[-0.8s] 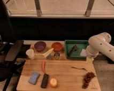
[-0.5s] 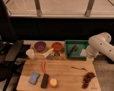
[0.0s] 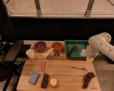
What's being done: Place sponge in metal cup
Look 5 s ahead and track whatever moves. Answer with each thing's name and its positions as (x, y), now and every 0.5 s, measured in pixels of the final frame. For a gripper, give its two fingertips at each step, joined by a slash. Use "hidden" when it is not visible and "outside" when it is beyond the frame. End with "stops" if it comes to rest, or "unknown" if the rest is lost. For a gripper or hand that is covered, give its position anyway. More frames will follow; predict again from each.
robot's right gripper: (87, 64)/(85, 54) (87, 64)/(85, 54) (87, 64)/(85, 54) (88, 63)/(85, 53) (80, 58)/(74, 49) (71, 60)/(63, 51) (70, 60)/(62, 52) (60, 63)/(50, 57) (47, 69)/(37, 65) (46, 71)/(35, 66) (44, 72)/(33, 68)

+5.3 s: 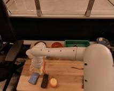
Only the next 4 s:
blue sponge: (34, 78) (34, 78) (34, 78) (36, 75) (41, 66) (49, 53) (51, 53) (54, 53) (56, 53)
robot's right gripper: (41, 75)/(31, 71) (38, 79)/(28, 75) (37, 81)/(28, 77) (37, 77)/(34, 76) (41, 67)/(40, 67) (48, 55)/(47, 54) (50, 53)/(49, 52) (55, 53)/(54, 52) (59, 55)/(54, 51)

